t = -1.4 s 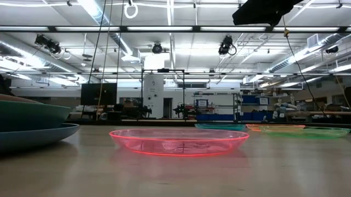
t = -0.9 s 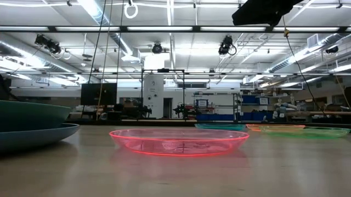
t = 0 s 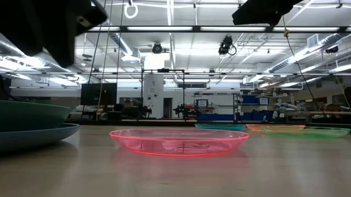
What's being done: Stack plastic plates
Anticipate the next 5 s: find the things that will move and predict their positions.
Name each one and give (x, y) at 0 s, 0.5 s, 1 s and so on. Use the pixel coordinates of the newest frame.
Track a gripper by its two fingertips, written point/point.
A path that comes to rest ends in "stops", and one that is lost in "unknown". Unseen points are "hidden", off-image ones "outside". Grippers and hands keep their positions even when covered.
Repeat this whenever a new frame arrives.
translucent pink plate: (179, 142) (180, 142) (181, 142) (176, 137) (163, 125) (91, 80) (29, 58) (7, 81) (10, 97) hidden hidden
robot's left gripper: (69, 65)/(38, 53) (117, 105)/(88, 114) (137, 135)/(114, 148) (122, 150)/(116, 153) (112, 129)/(111, 130) (46, 42)/(44, 42) outside outside outside outside outside
robot's right gripper: (233, 18)/(234, 24) (232, 19)/(233, 24) (232, 19)/(233, 24) (232, 19)/(233, 24) (232, 19)/(233, 24) (233, 20)/(233, 25) (230, 20)/(231, 25) (220, 21)/(221, 25) stops

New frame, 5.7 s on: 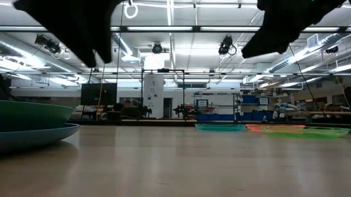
translucent teal plate: (220, 127) (220, 127) (220, 127) (220, 127) (220, 127) (220, 127) (221, 127) (220, 124) (211, 107) (204, 88) (201, 73)
robot's left gripper: (108, 64)/(94, 69) (161, 77)/(150, 84) (171, 87)/(161, 94) (188, 84)/(181, 90) (172, 93)/(166, 98) (162, 72)/(159, 73) (162, 71)/(160, 71) (162, 74)/(160, 75) (177, 79)/(170, 89) stops
robot's right gripper: (242, 53)/(243, 57) (252, 69)/(254, 71) (239, 83)/(241, 84) (235, 102)/(238, 103) (224, 112)/(227, 113) (223, 120)/(227, 122) (231, 126)/(233, 127) (229, 124)/(229, 124) (217, 104)/(217, 104) (208, 89)/(208, 90) (204, 80)/(204, 80)

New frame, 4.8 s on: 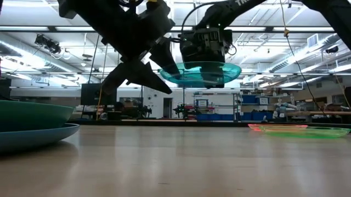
translucent teal plate: (201, 74) (202, 72) (195, 64) (187, 56) (177, 35) (166, 13) (124, 1) (122, 14) (88, 29) (54, 44) (21, 59)
robot's left gripper: (180, 78)/(171, 93) (178, 81)/(174, 86) (176, 83)/(174, 86) (173, 67)/(171, 70) (150, 38)/(148, 42) (131, 12)/(129, 17) outside outside (67, 20)/(64, 20) outside outside
robot's right gripper: (205, 82)/(205, 83) (202, 77)/(203, 79) (203, 59)/(204, 70) (215, 56)/(218, 67) (222, 42)/(225, 50) (226, 24)/(229, 33) (215, 24)/(218, 32) (206, 21)/(207, 31) (210, 31)/(212, 37) (212, 41)/(214, 44) (209, 40)/(211, 43)

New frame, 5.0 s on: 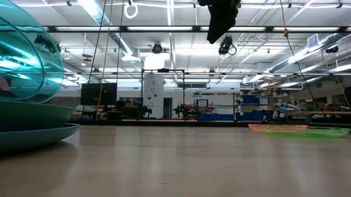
robot's left gripper: outside outside outside outside (21, 51)/outside (83, 32)/(62, 38) (119, 80)/(101, 92) (142, 78)/(127, 83) (139, 86)/(119, 94) (153, 81)/(132, 85) (145, 78)/(123, 80)
robot's right gripper: (209, 40)/(211, 43) (209, 40)/(211, 43) (215, 40)/(217, 45) (222, 42)/(222, 47) (239, 69)/(237, 72) (247, 85)/(246, 88) (257, 104)/(259, 106) (281, 104)/(283, 108) (311, 115)/(315, 118) (308, 123)/(314, 125) (297, 129)/(304, 131)

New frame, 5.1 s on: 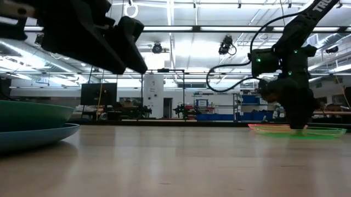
translucent green plate: (300, 132) (290, 135) (282, 137) (282, 137) (282, 137) (282, 137) (282, 137) (281, 138) (259, 129) (206, 64) (95, 79)
robot's left gripper: (145, 72)/(123, 72) (150, 61)/(132, 60) (183, 70)/(172, 78) (197, 67)/(190, 73) (215, 79)/(211, 87) (234, 91)/(228, 103) (234, 121)/(227, 137) (229, 134)/(225, 142) (224, 135)/(223, 136) (175, 67)/(175, 68) (40, 56)/(39, 56)
robot's right gripper: (292, 129)/(299, 132) (249, 103)/(253, 113) (238, 107)/(241, 113) (211, 83)/(213, 88) (224, 68)/(226, 73) (230, 61)/(232, 65) (229, 63)/(231, 68) (229, 63)/(231, 68) (229, 63)/(231, 68) (231, 67)/(233, 72) (230, 66)/(232, 71)

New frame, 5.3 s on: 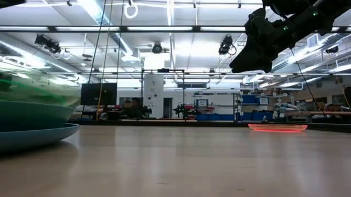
translucent green plate: (29, 88) (22, 90) hidden hidden hidden hidden hidden hidden hidden hidden hidden
translucent orange plate: (278, 127) (278, 127) (278, 127) (278, 127) (278, 127) (278, 127) (270, 125) (234, 105) (179, 72) (122, 59) (39, 37)
robot's right gripper: (230, 66)/(232, 71) (230, 66)/(232, 71) (230, 66)/(232, 71) (253, 107)/(257, 108) (264, 123)/(266, 119) (273, 133)/(274, 129) (274, 131)/(274, 131) (239, 103)/(239, 103) (213, 62)/(213, 62) (162, 51)/(162, 51) (85, 36)/(85, 36)

